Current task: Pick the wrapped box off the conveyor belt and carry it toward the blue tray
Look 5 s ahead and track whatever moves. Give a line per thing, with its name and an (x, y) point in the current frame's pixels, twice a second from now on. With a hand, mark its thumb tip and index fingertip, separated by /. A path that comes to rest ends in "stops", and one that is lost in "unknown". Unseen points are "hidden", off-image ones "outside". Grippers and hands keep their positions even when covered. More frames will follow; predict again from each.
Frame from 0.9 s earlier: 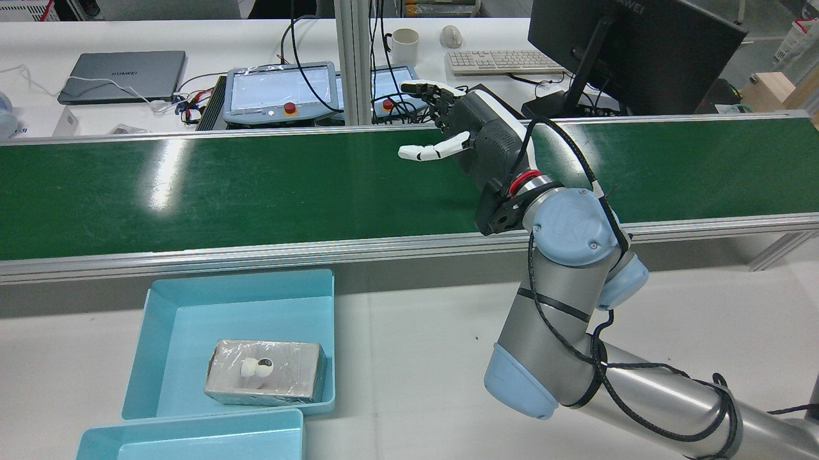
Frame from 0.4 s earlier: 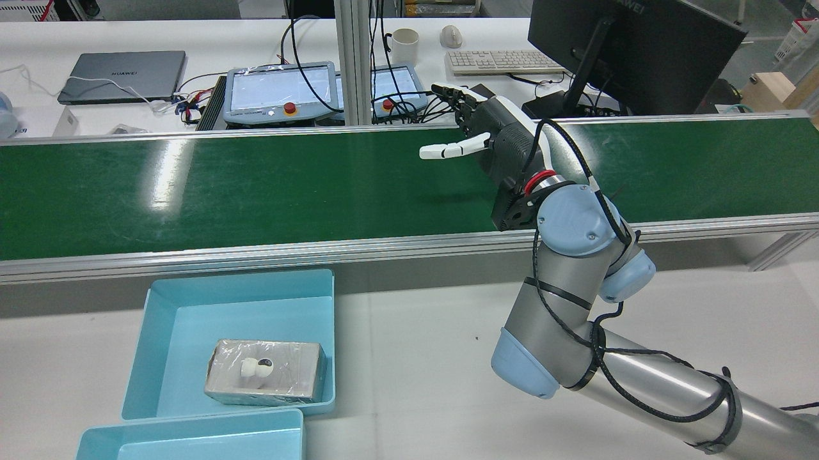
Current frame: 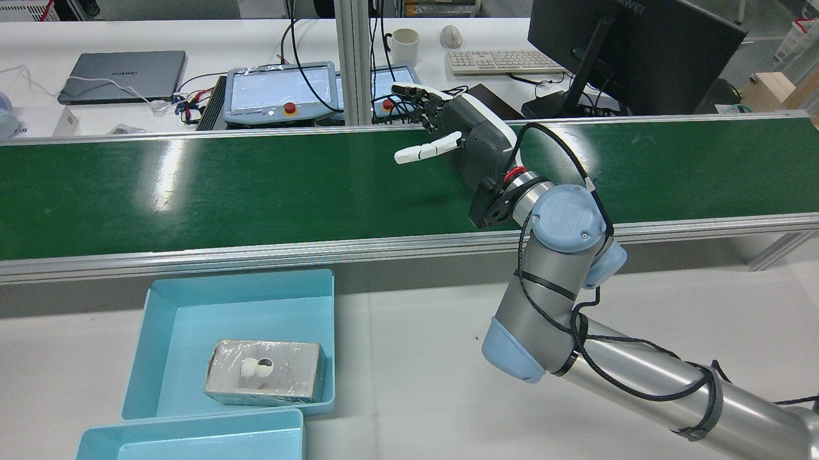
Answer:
plastic-wrapped box: hidden hidden (4, 190) (20, 184) (30, 174) (44, 167) (75, 164) (120, 162) (148, 161) (172, 159) (206, 158)
five-fingered robot hand: (397, 157)/(394, 87) (391, 155)/(386, 79) (375, 164)/(378, 90) (377, 170)/(382, 93) (377, 169)/(381, 94) (377, 168)/(379, 96) (385, 165)/(385, 92) stops

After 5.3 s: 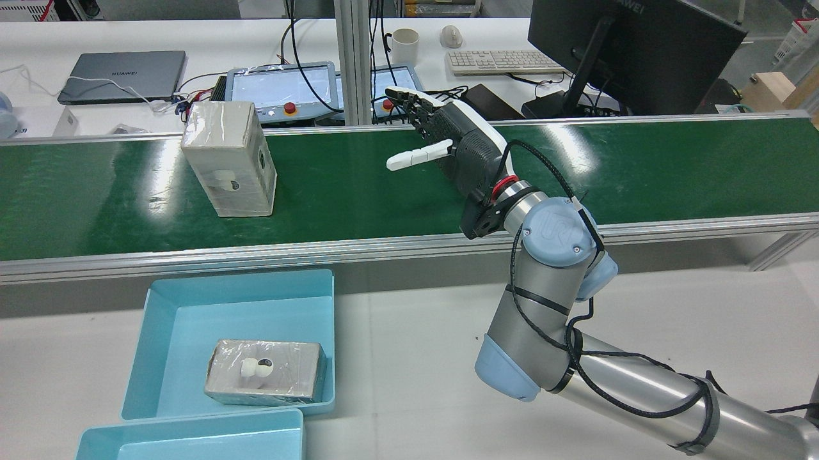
plastic-wrapped box: (230, 157) (269, 156) (304, 154) (338, 153) (370, 153) (386, 154) (365, 160) (301, 172) (240, 198) (184, 264) (133, 323)
five-fingered robot hand: (389, 164)/(388, 92) (390, 166)/(389, 93) (390, 176)/(388, 106) (388, 179)/(387, 109) (388, 180)/(387, 115) (389, 179)/(390, 123) (359, 177)/(363, 126) (294, 172)/(300, 123) (231, 186)/(237, 133) (178, 248)/(176, 180) (129, 305)/(120, 222)

